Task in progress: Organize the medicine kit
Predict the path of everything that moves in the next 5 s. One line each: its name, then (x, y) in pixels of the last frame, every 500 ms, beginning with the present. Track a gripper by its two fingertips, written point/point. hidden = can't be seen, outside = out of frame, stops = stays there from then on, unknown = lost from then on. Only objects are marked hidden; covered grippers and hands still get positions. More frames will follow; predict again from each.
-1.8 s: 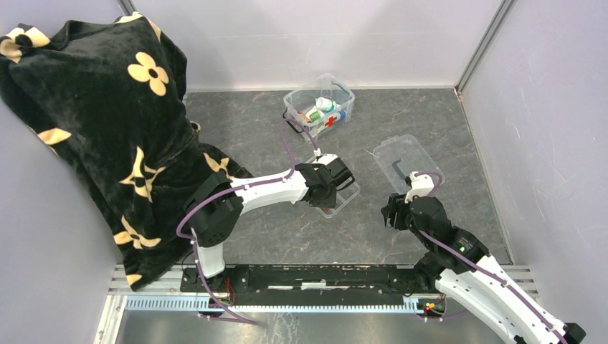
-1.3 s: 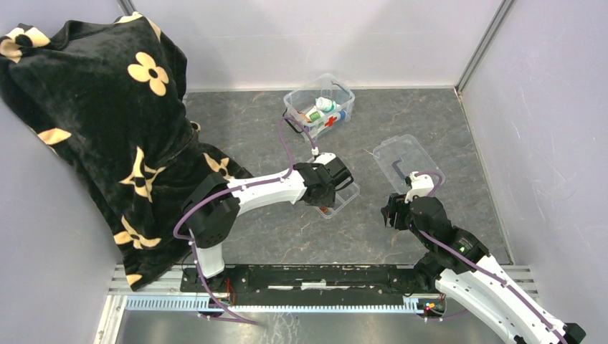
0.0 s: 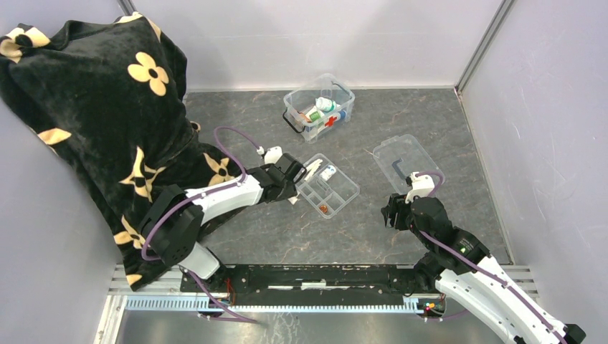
white bandage strip: (289, 196) (289, 196) (286, 195) (283, 193) hidden (313, 170) stops
robot's left gripper: (281, 194)/(291, 191) (282, 195)/(292, 192) (283, 195)/(288, 194) (277, 191)/(279, 190) (279, 175)/(280, 175) (309, 160)/(309, 160) (310, 165)/(312, 167) (306, 165)/(311, 169) (277, 172)/(292, 171) (279, 192)/(292, 186) (284, 193)/(294, 189)

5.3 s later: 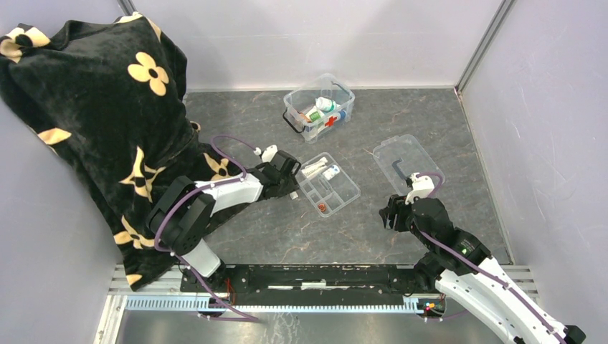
white bandage strip: (291, 188) (288, 182) (285, 175) hidden (315, 166) stops
robot's left gripper: (287, 190)/(296, 186) (285, 188)/(287, 187) (279, 174)/(279, 174) (295, 157)/(295, 157) (316, 159)/(316, 159) (316, 163)/(316, 163) (314, 157)/(317, 163) (313, 143)/(318, 149) (277, 141)/(290, 145) (265, 110)/(286, 110) (274, 95)/(291, 99)
robot's right gripper: (380, 211)/(396, 208) (381, 211)/(396, 208) (381, 210)/(396, 208) (381, 211)/(396, 208) (382, 212)/(398, 210) (384, 213)/(400, 211) (385, 212)/(401, 210) (385, 212)/(401, 210) (374, 208)/(392, 204) (363, 204)/(381, 198) (365, 211)/(382, 204)

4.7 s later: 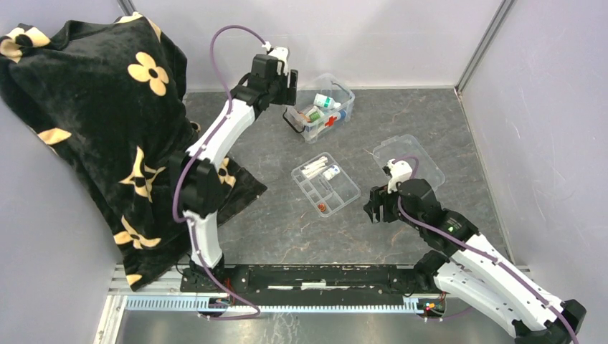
clear medicine box with red cross: (319, 107) (319, 107) (319, 109) (316, 117) (309, 124) (307, 125) (307, 122) (307, 130) (306, 145) (316, 163) (319, 166)
clear compartment tray: (326, 184) (326, 184) (326, 184) (326, 184) (326, 184) (326, 184) (326, 184) (329, 192) (336, 205) (348, 229) (350, 233)
small red tin: (322, 207) (322, 207) (322, 207) (322, 207) (322, 207) (322, 207) (322, 207) (325, 215) (331, 229) (340, 253) (342, 258)
white bandage strip: (314, 168) (314, 168) (314, 168) (314, 168) (314, 168) (314, 168) (314, 168) (318, 175) (325, 187) (337, 208) (340, 212)
white bandage strip: (314, 166) (314, 166) (314, 166) (314, 166) (314, 166) (314, 166) (314, 166) (318, 173) (325, 185) (337, 206) (340, 210)
robot's left gripper: (275, 93)/(295, 96) (283, 90)/(299, 94) (290, 99)/(301, 102) (287, 104)/(292, 105) (268, 122)/(280, 123) (274, 114)/(285, 118) (279, 120)/(283, 121) (272, 134)/(274, 135) (278, 155)/(280, 155) (291, 180)/(296, 181) (289, 174)/(300, 175)
robot's right gripper: (365, 206)/(382, 200) (365, 214)/(381, 208) (364, 219)/(380, 212) (362, 219)/(378, 212) (362, 219)/(378, 212) (362, 220)/(378, 213) (362, 220)/(378, 213) (362, 220)/(378, 213) (363, 220)/(379, 214) (359, 220)/(373, 214) (354, 235)/(369, 229)

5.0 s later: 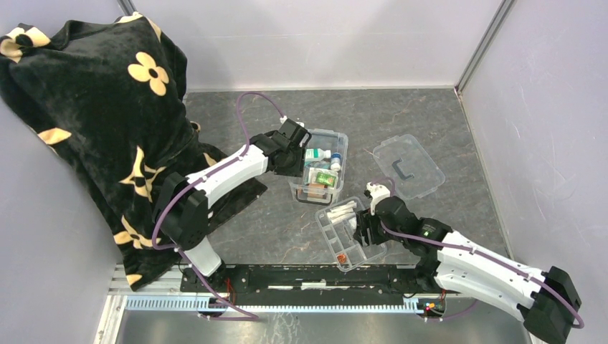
clear medicine box with red cross: (319, 166) (319, 166) (319, 166) (319, 166) (319, 166) (319, 166) (327, 165) stops
clear compartment tray: (351, 234) (351, 234) (351, 234) (351, 234) (352, 232) (362, 224) (385, 207) (393, 182) (377, 162) (343, 150) (331, 155)
small red tin: (342, 258) (342, 258) (342, 258) (342, 258) (345, 256) (355, 248) (372, 229) (378, 206) (363, 186) (331, 174) (318, 176)
white bandage strip: (340, 212) (340, 212) (340, 212) (340, 212) (341, 210) (352, 201) (379, 183) (388, 159) (370, 139) (333, 128) (322, 132)
white bandage strip: (340, 210) (340, 210) (340, 210) (340, 210) (341, 208) (352, 199) (379, 181) (388, 157) (370, 137) (333, 126) (322, 130)
robot's left gripper: (289, 173)/(301, 175) (292, 173)/(304, 174) (291, 172)/(302, 173) (287, 171)/(298, 172) (287, 174)/(298, 175) (293, 175)/(303, 175) (302, 179)/(312, 181) (300, 174)/(314, 176) (252, 160)/(277, 160) (232, 180)/(260, 180) (228, 181)/(257, 180)
robot's right gripper: (354, 236)/(369, 230) (349, 237)/(360, 233) (349, 239)/(358, 235) (345, 237)/(353, 233) (349, 233)/(352, 232) (361, 223)/(365, 221) (387, 209)/(391, 208) (405, 180)/(409, 179) (380, 158)/(385, 158) (339, 145)/(343, 144) (331, 149)/(335, 148)

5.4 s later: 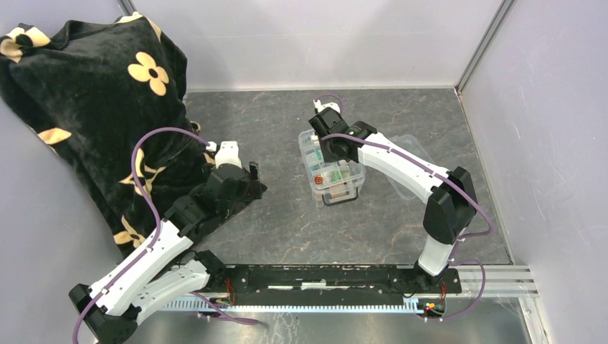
robot's right gripper: (331, 155)/(335, 154) (331, 161)/(334, 160) (331, 162)/(335, 161) (330, 158)/(335, 157) (331, 157)/(335, 156) (331, 159)/(335, 158) (329, 161)/(335, 159) (326, 159)/(340, 156) (370, 142)/(389, 142) (387, 175)/(400, 173) (385, 179)/(393, 177)

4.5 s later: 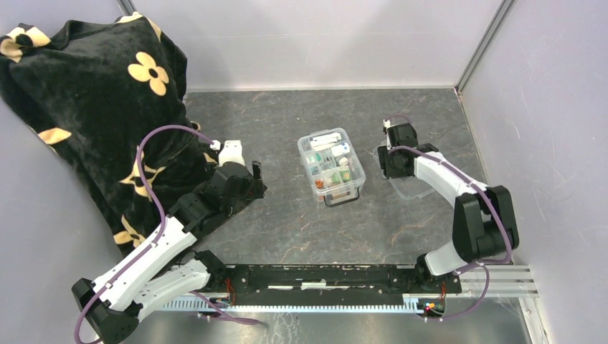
clear lid with black handle: (409, 166) (409, 166) (411, 172) (417, 149) (388, 138) (336, 141) (329, 140) (330, 141) (328, 141) (308, 135) (283, 140)
robot's left gripper: (230, 181)/(259, 180) (231, 181)/(259, 180) (231, 181)/(260, 180) (241, 181)/(268, 181) (266, 171)/(288, 172) (299, 158)/(311, 163) (309, 154)/(319, 159) (318, 149)/(321, 152) (318, 148)/(318, 148) (300, 139)/(300, 139) (276, 145)/(276, 145)
robot's right gripper: (386, 176)/(400, 174) (386, 180)/(393, 178) (391, 178)/(391, 178) (399, 154)/(399, 154) (364, 144)/(364, 144) (329, 152)/(329, 152) (328, 150)/(328, 150) (330, 152)/(330, 152) (332, 150)/(333, 150) (375, 131)/(384, 130) (383, 168)/(393, 168)

